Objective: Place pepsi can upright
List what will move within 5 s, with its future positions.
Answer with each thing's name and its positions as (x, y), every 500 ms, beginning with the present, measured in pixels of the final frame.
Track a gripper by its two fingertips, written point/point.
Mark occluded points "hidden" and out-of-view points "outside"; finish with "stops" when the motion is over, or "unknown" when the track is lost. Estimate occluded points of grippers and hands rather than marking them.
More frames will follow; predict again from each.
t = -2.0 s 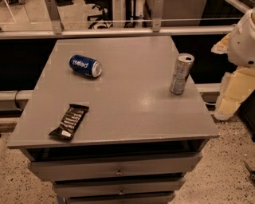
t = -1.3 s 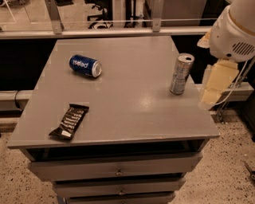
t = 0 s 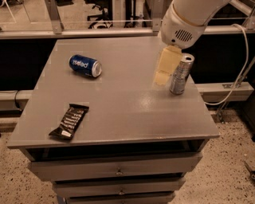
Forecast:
blue Pepsi can: (85, 66) (85, 66) (85, 66) (86, 66) (86, 65) (86, 65) (86, 65) (87, 62) (89, 52) (90, 48) (91, 44)
robot gripper: (159, 86)/(159, 35) (126, 80)/(130, 37) (93, 73)/(101, 39) (69, 70)/(81, 41) (62, 72)/(82, 44) (66, 75)/(88, 47) (69, 75)/(92, 50) (74, 66)/(85, 52) (75, 54)/(85, 42) (74, 47)/(84, 37) (74, 41)/(83, 31)

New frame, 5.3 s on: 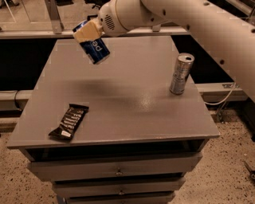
blue Pepsi can: (91, 42) (92, 51) (98, 61) (101, 65) (102, 67) (100, 68) (100, 71) (103, 77) (106, 81) (110, 86) (112, 91)
robot gripper: (74, 37)/(82, 28) (76, 47)/(84, 37) (83, 58)/(92, 46) (88, 62)/(97, 48) (90, 64)/(102, 49) (89, 65)/(101, 50) (88, 67)/(100, 53) (91, 73)/(103, 58) (95, 78)/(107, 63) (98, 85)/(116, 65) (98, 98)/(133, 64)

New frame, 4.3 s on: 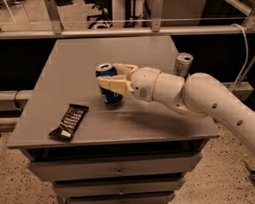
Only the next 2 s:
blue Pepsi can: (109, 84) (112, 89) (113, 90) (115, 90) (117, 89)
robot gripper: (98, 81)/(110, 65) (98, 93)/(127, 64) (109, 91)/(142, 58) (127, 82)/(156, 48) (145, 72)/(170, 38)

